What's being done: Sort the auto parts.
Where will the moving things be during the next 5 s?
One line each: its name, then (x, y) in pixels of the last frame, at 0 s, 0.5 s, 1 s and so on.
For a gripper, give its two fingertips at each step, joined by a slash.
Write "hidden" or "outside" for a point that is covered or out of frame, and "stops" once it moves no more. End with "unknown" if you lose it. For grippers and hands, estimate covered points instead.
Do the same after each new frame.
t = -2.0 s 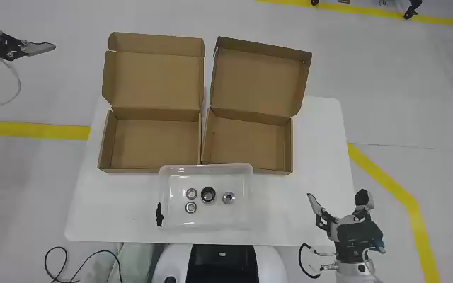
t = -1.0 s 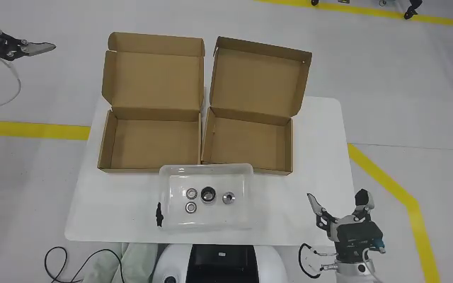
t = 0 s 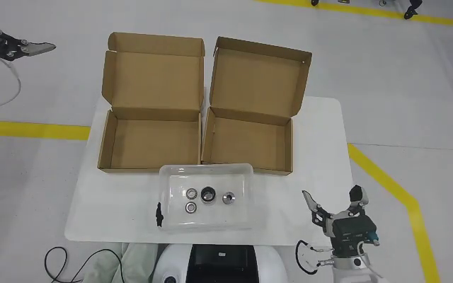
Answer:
robot's right gripper: (301, 193)/(357, 185) (251, 190)/(296, 165) (216, 199)/(248, 161) (213, 198)/(243, 160) (211, 199)/(242, 161) (199, 211)/(220, 167) (195, 217)/(208, 177) (199, 212)/(212, 180) (199, 212)/(212, 182) (202, 204)/(208, 189) (196, 198)/(203, 183)

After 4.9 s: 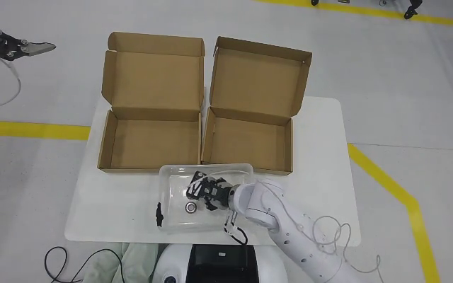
large dark metal sleeve: hidden (202, 176) (206, 157) (217, 139) (223, 127) (224, 126) (222, 129) (226, 137) stops
robot's right gripper: (198, 200)/(204, 185) (194, 186)/(202, 169) (197, 167)/(207, 149) (205, 149)/(217, 129) (212, 140)/(227, 116) (209, 140)/(226, 113) (209, 143)/(225, 118) (216, 146)/(231, 127) (211, 148)/(224, 133) (213, 143)/(225, 132) (214, 141)/(226, 131)

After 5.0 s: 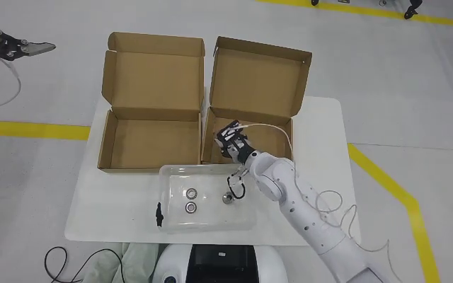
silver metal cylinder: (229, 198) (229, 198) (229, 198) (229, 198) hidden hidden hidden hidden hidden hidden (191, 183)
robot's right gripper: (214, 141)/(226, 131) (214, 141)/(226, 132) (214, 141)/(227, 131) (207, 147)/(239, 123) (192, 183)/(218, 141) (203, 213)/(216, 169) (215, 220)/(226, 182) (220, 219)/(231, 185) (224, 207)/(228, 195) (214, 198)/(216, 190) (187, 190)/(190, 182)

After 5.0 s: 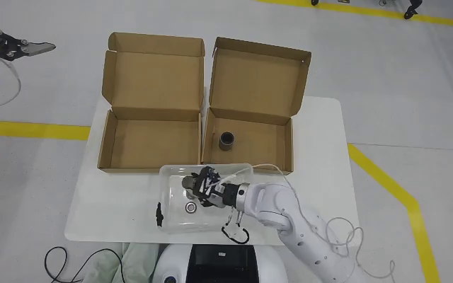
silver metal cylinder: (191, 183) (197, 157) (204, 132) (215, 117) (222, 121) (221, 132) (220, 143) (232, 151) (233, 148) (236, 146) (244, 143)
robot's right gripper: (187, 190)/(190, 182) (181, 162)/(185, 153) (197, 141)/(202, 129) (205, 128)/(211, 114) (212, 134)/(219, 118) (191, 141)/(196, 128) (207, 152)/(211, 143) (226, 157)/(232, 150) (227, 153)/(233, 147) (227, 153)/(233, 147) (239, 144)/(244, 140)

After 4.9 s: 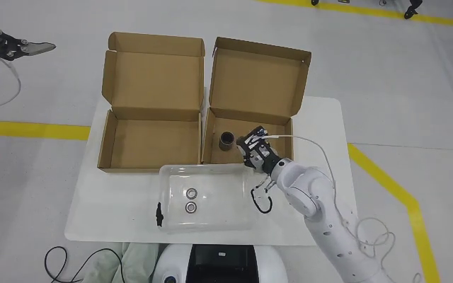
robot's right gripper: (237, 147)/(243, 142) (244, 139)/(250, 136) (242, 143)/(247, 140) (238, 145)/(248, 138) (237, 138)/(249, 130) (217, 147)/(228, 135) (191, 184)/(201, 165) (189, 189)/(203, 163) (189, 189)/(203, 163) (179, 203)/(186, 180) (180, 207)/(187, 185)

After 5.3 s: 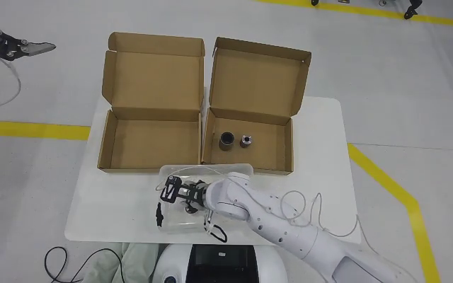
tapered roller bearing: hidden hidden hidden hidden hidden (147, 147) (151, 114) (167, 101) (171, 107) (167, 119) (160, 133)
robot's right gripper: (181, 208)/(189, 187) (184, 204)/(192, 185) (188, 195)/(189, 192) (180, 189)/(182, 186) (155, 183)/(156, 179) (143, 158)/(144, 153) (148, 117)/(150, 111) (168, 112)/(169, 105) (172, 112)/(174, 105) (166, 128)/(168, 123) (156, 139)/(157, 135)

